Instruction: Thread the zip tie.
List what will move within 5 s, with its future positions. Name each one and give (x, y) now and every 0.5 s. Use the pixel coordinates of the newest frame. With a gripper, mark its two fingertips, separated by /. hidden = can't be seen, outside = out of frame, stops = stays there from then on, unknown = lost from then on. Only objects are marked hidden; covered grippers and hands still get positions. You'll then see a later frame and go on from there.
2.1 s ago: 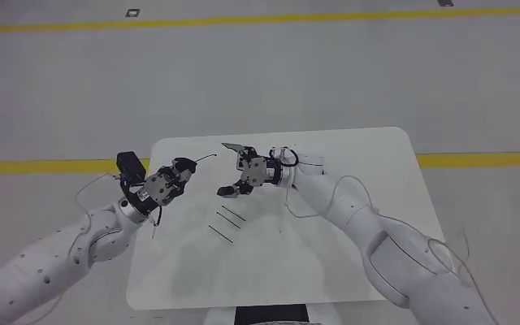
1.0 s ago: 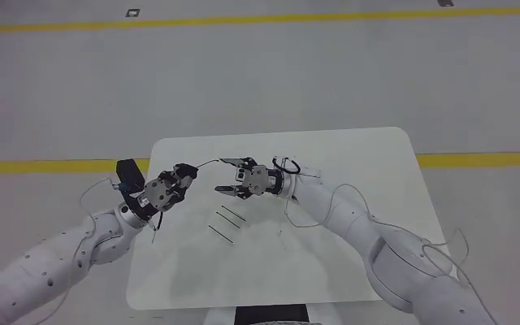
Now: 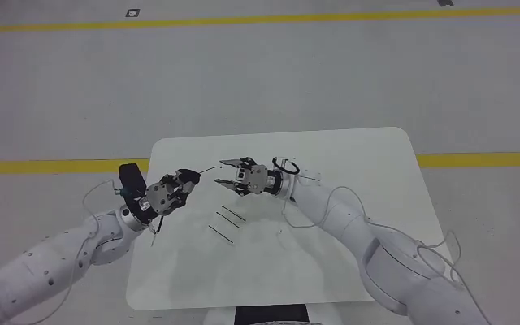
black zip tie: (204, 171) (204, 171) (204, 171) (204, 170) (206, 166) (210, 157) (211, 156) (212, 157) (215, 158) (218, 159) (220, 160)
robot's left gripper: (200, 172)/(201, 173) (200, 172)/(200, 173) (201, 173)/(201, 174) (200, 171)/(200, 172) (179, 152)/(204, 189) (162, 141)/(191, 171) (162, 142)/(191, 171) (162, 142)/(191, 171) (162, 142)/(191, 171) (169, 150)/(196, 171) (179, 154)/(204, 167)
robot's right gripper: (221, 159)/(216, 183) (220, 162)/(216, 179) (220, 170)/(219, 171) (220, 170)/(220, 171) (223, 162)/(223, 163) (227, 154)/(227, 154) (229, 153)/(229, 154) (223, 157)/(223, 157) (227, 157)/(227, 157) stops

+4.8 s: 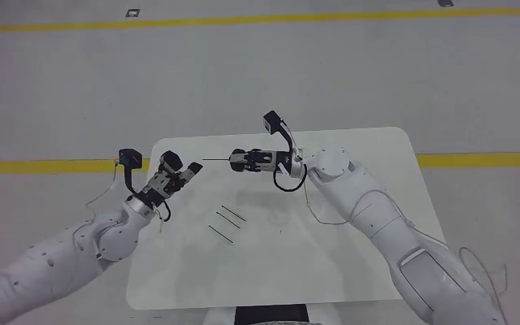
black zip tie: (219, 159) (221, 160) (222, 165) (223, 166) (223, 168) (219, 174) (212, 176) (208, 176) (205, 177) stops
robot's left gripper: (177, 155)/(201, 166) (182, 156)/(204, 164) (192, 162)/(204, 150) (210, 167)/(207, 144) (210, 174)/(189, 149) (211, 175)/(189, 149) (213, 177)/(188, 151) (214, 172)/(202, 159) (215, 173)/(206, 163) (216, 174)/(207, 165) (215, 174)/(211, 169)
robot's right gripper: (229, 160)/(229, 160) (229, 159)/(229, 159) (232, 165)/(232, 166) (235, 166)/(235, 166) (236, 169)/(236, 169) (234, 173)/(234, 173) (226, 174)/(226, 174) (220, 175)/(220, 175) (218, 175)/(218, 175) (216, 176)/(216, 176) (214, 177)/(214, 177)

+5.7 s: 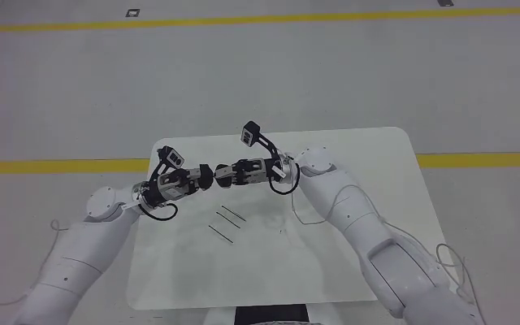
robot's right gripper: (214, 176)/(214, 176) (213, 178)/(213, 178) (212, 177)/(212, 178) (220, 166)/(217, 184) (226, 163)/(222, 186) (221, 171)/(219, 186) (215, 181)/(215, 186) (215, 185)/(215, 190) (213, 187)/(214, 191) (213, 187)/(213, 193) (213, 191)/(214, 197)

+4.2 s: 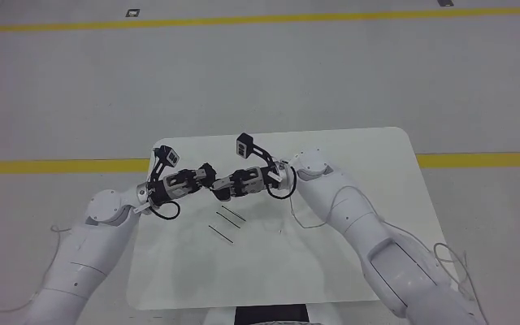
robot's right gripper: (213, 187)/(213, 192) (213, 188)/(215, 195) (211, 193)/(212, 199) (208, 194)/(209, 198) (208, 193)/(209, 197) (209, 194)/(209, 194) (208, 194)/(208, 196) (202, 194)/(206, 204) (197, 198)/(201, 207) (195, 201)/(199, 207) (195, 202)/(198, 206)

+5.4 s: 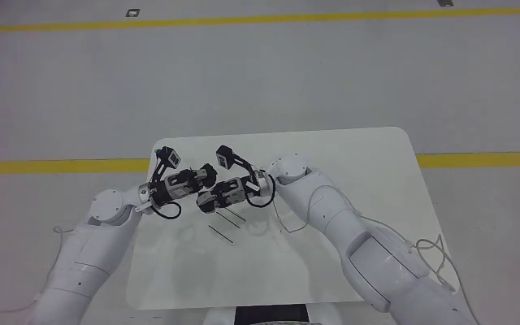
black zip tie: (195, 183) (195, 182) (196, 180) (198, 177) (199, 176) (209, 181) (211, 194) (213, 196) (214, 198) (215, 196) (218, 195)
robot's left gripper: (217, 170)/(217, 170) (216, 170)/(216, 170) (216, 171)/(213, 164) (213, 176)/(197, 155) (212, 174)/(195, 152) (208, 180)/(182, 150) (217, 187)/(185, 146) (218, 189)/(185, 145) (218, 191)/(185, 146) (219, 192)/(189, 148) (222, 190)/(205, 159)
robot's right gripper: (196, 203)/(197, 205) (197, 204)/(197, 204) (196, 198)/(197, 198) (199, 194)/(199, 195) (203, 194)/(202, 195) (209, 196)/(209, 196) (213, 211)/(213, 212) (215, 212)/(215, 213) stops

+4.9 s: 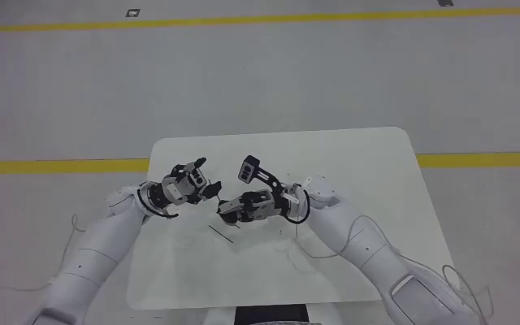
black zip tie: (218, 195) (219, 195) (218, 194) (218, 192) (218, 191) (218, 188) (216, 184) (211, 180) (208, 178) (207, 178) (205, 181)
robot's left gripper: (222, 189)/(204, 158) (224, 190)/(212, 166) (223, 184)/(220, 178) (221, 181)/(221, 181) (227, 197)/(212, 166) (221, 183)/(221, 182) (221, 183)/(221, 183) (218, 182)/(218, 181) (214, 176)/(214, 175) (215, 176)/(215, 175) (207, 175)/(207, 175)
robot's right gripper: (219, 212)/(219, 212) (220, 211)/(219, 212) (218, 210)/(218, 211) (219, 209)/(218, 209) (219, 209)/(219, 209) (220, 207)/(220, 208) (220, 206)/(220, 207) (231, 188)/(220, 216) (239, 182)/(228, 216) (231, 183)/(232, 213) (227, 175)/(240, 202)

